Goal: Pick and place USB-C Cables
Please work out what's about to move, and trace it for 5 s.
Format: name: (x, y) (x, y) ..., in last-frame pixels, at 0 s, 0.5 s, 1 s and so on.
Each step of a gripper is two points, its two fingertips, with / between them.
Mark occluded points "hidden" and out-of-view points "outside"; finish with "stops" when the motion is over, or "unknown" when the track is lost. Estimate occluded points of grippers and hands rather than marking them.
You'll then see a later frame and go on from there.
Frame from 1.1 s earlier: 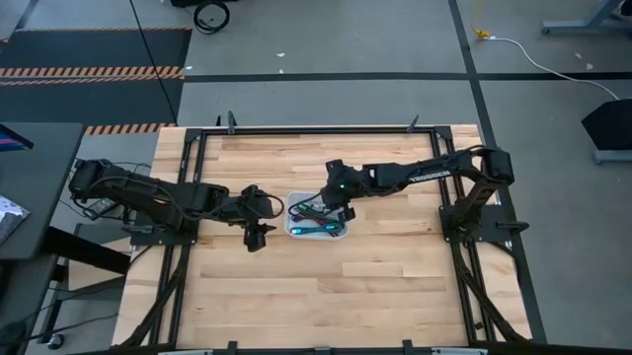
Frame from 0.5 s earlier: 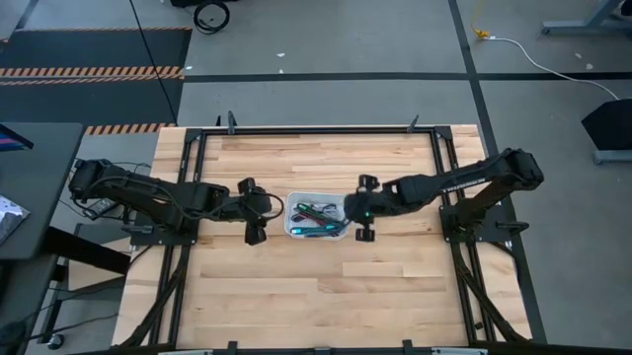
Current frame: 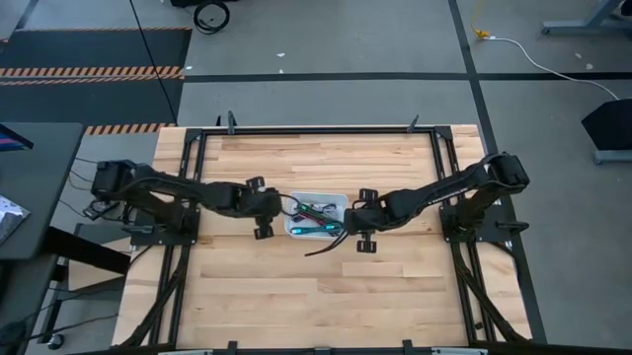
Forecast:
robot's left gripper: (273, 205)/(274, 213) (285, 216)/(285, 216) (286, 221)/(286, 221) (287, 221)/(287, 221) (287, 219)/(287, 221) (287, 218)/(287, 219) (287, 220)/(287, 222) (286, 219)/(286, 221) (277, 219)/(278, 221) (267, 205)/(267, 206) (264, 206)/(264, 207)
robot's right gripper: (356, 223)/(356, 222) (349, 214)/(349, 214) (348, 213)/(348, 213) (348, 211)/(348, 211) (348, 212)/(348, 212) (348, 215)/(348, 215) (348, 215)/(348, 215) (348, 214)/(348, 213) (355, 214)/(355, 213) (354, 217)/(354, 217) (368, 216)/(368, 216)

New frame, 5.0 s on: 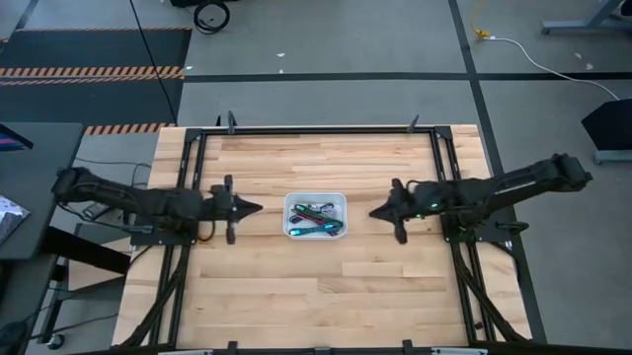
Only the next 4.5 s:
robot's left gripper: (264, 206)/(264, 207) (249, 204)/(249, 204) (243, 208)/(243, 208) (244, 212)/(244, 213) (240, 224)/(240, 224) stops
robot's right gripper: (368, 216)/(368, 216) (380, 210)/(380, 210) (388, 211)/(388, 210) (390, 214)/(390, 213) stops

